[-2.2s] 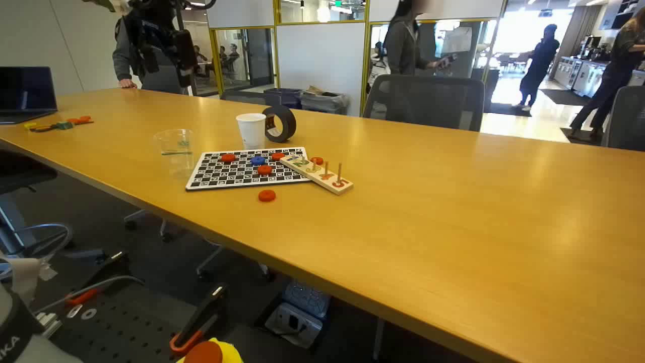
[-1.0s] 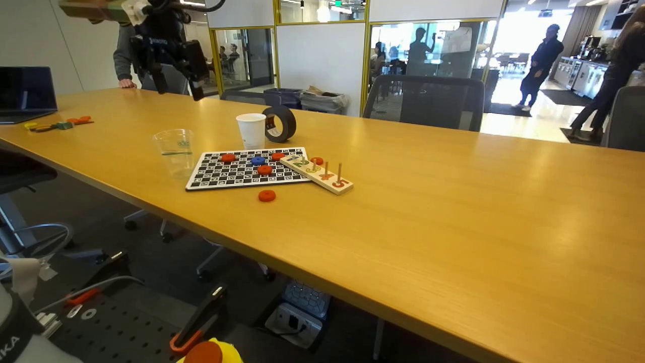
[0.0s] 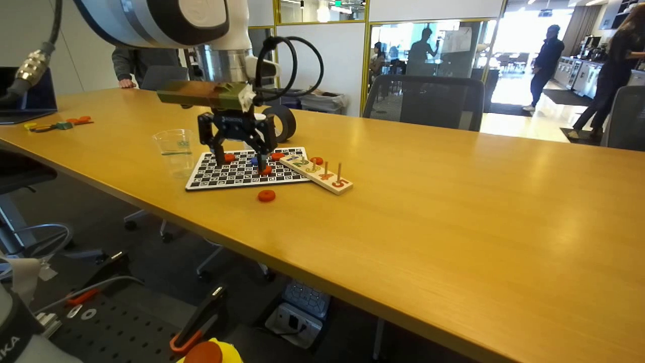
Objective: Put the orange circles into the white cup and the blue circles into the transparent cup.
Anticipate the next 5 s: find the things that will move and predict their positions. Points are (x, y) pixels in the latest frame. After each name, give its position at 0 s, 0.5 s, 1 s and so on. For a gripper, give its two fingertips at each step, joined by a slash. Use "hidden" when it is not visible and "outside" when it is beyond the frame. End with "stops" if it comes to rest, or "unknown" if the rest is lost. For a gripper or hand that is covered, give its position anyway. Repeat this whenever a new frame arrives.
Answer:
orange round disc: (267, 196) (267, 196) (267, 196) (267, 196) (267, 196) (269, 190) (265, 156) (258, 110) (254, 100) (252, 106) hidden
gripper: (261, 169)/(223, 164) (274, 185)/(238, 180) (285, 192)/(250, 188) (292, 194)/(257, 190) (289, 198)/(261, 195) (279, 196)/(264, 194) (277, 155)/(263, 154) (267, 102)/(254, 103) (264, 100)/(251, 101) (259, 108)/(247, 108) (261, 109)/(245, 109)

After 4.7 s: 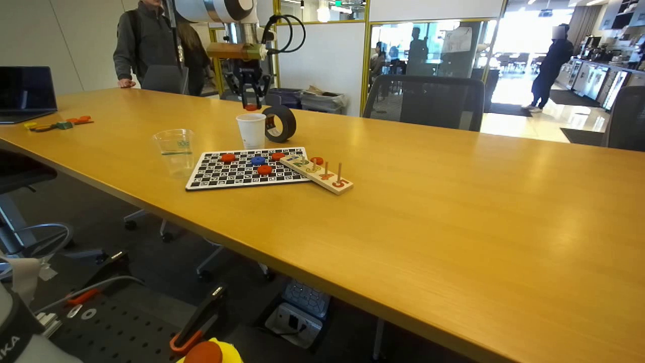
blue round disc: (258, 160) (258, 160) (258, 160) (258, 160) (258, 160) (258, 160) (258, 160) (258, 160) (244, 150) (223, 135) (202, 119)
gripper: (259, 109)/(247, 108) (263, 108)/(242, 108) (265, 106)/(239, 105) (264, 130)/(238, 128) (272, 154)/(248, 149) (271, 162)/(247, 155) (271, 163)/(247, 155) (269, 163)/(247, 156) (265, 164)/(254, 160) (259, 159)/(248, 155) (222, 122)/(210, 119)

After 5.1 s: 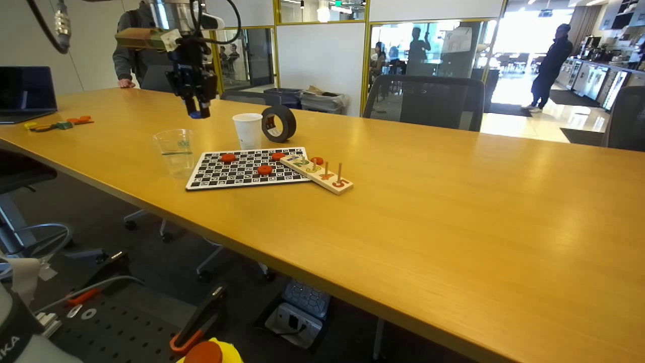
blue round disc: (197, 115) (192, 136) (188, 157) (185, 172) stops
gripper: (206, 117)/(194, 115) (171, 118)/(158, 116) (176, 130)/(156, 126) (199, 126)/(172, 121) (226, 133)/(204, 126) (237, 152)/(222, 143) (232, 159)/(220, 150) (232, 161)/(223, 152) (236, 164)/(226, 154) (231, 163)/(221, 151) (229, 162)/(219, 151)

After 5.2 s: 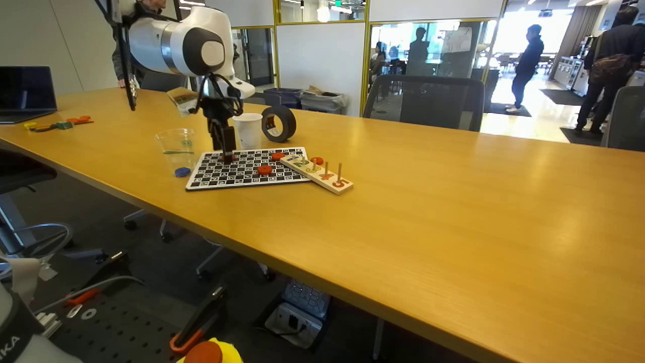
orange round disc: (228, 158) (228, 158) (228, 158) (228, 158) (237, 144) (247, 112) (248, 104) hidden hidden hidden hidden
gripper: (228, 162)/(218, 151) (229, 163)/(219, 151) (232, 164)/(222, 152) (231, 161)/(226, 156) (240, 150)/(235, 145) (252, 112)/(245, 109) (253, 109)/(245, 106) (252, 115)/(242, 111) (268, 107)/(250, 101) (277, 117)/(268, 110) (266, 141)/(270, 132)

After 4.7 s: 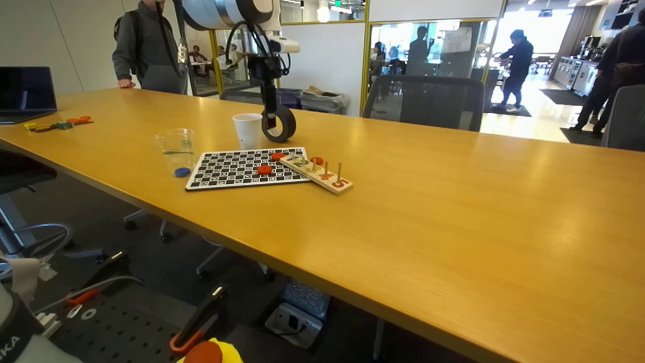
orange round disc: (278, 156) (278, 156) (278, 156) (278, 156) (278, 156) (278, 156) (278, 156) (278, 156) (278, 155) (277, 134) (255, 105)
gripper: (273, 127)/(270, 119) (263, 152)/(272, 142) (264, 157)/(282, 146) (273, 159)/(292, 147) (269, 157)/(286, 145) (266, 158)/(284, 147) (266, 159)/(284, 148) (269, 160)/(283, 151) (273, 161)/(281, 156) (275, 141)/(280, 135) (256, 106)/(256, 101)

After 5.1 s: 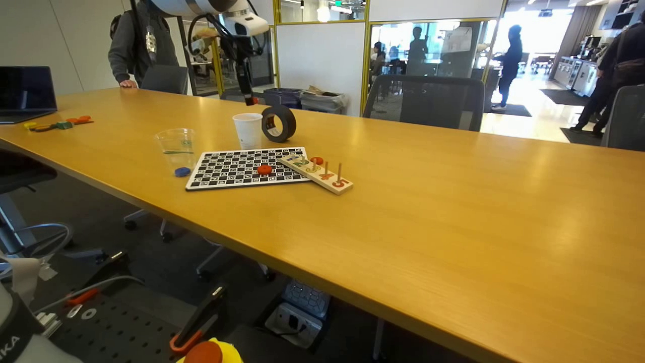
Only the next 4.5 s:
orange round disc: (251, 101) (238, 106) (245, 110) hidden hidden hidden hidden hidden hidden hidden
gripper: (252, 105)/(251, 99) (238, 109)/(234, 104) (247, 115)/(244, 110) (258, 117)/(251, 110) (280, 106)/(268, 101) (297, 123)/(285, 118) (314, 145)/(302, 138) (324, 154)/(310, 145) (322, 160)/(310, 150) (322, 164)/(310, 154)

